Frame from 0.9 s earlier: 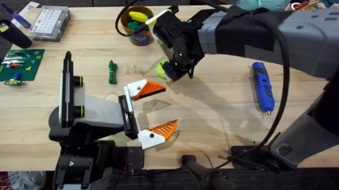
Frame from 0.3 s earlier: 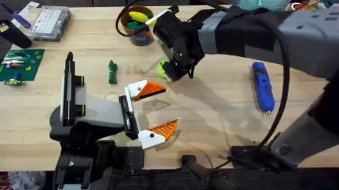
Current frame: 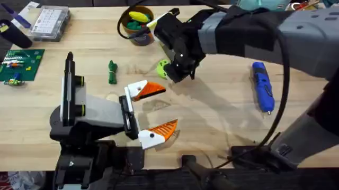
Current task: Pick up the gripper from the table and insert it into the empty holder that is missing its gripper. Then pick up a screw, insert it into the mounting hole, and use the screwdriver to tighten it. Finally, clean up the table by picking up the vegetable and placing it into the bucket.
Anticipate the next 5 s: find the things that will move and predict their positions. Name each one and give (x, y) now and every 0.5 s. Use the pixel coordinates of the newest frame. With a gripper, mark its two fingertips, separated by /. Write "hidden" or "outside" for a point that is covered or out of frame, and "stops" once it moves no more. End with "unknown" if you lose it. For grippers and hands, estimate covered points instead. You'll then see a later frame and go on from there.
right gripper: (169, 76)/(173, 71) (174, 75)/(176, 71) (179, 76)/(180, 71) (184, 77)/(182, 71) (173, 79)/(172, 74) (165, 80)/(165, 76) (163, 78)/(164, 73) (164, 75)/(164, 70) stops

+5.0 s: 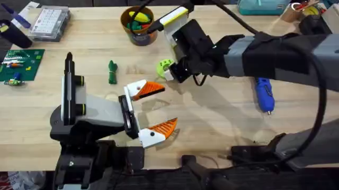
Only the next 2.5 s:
right gripper: (164, 74)/(167, 70) (164, 74)/(167, 70) (166, 72)/(167, 70) (166, 72)/(168, 70) (167, 63)/(168, 62) (168, 53)/(169, 51)

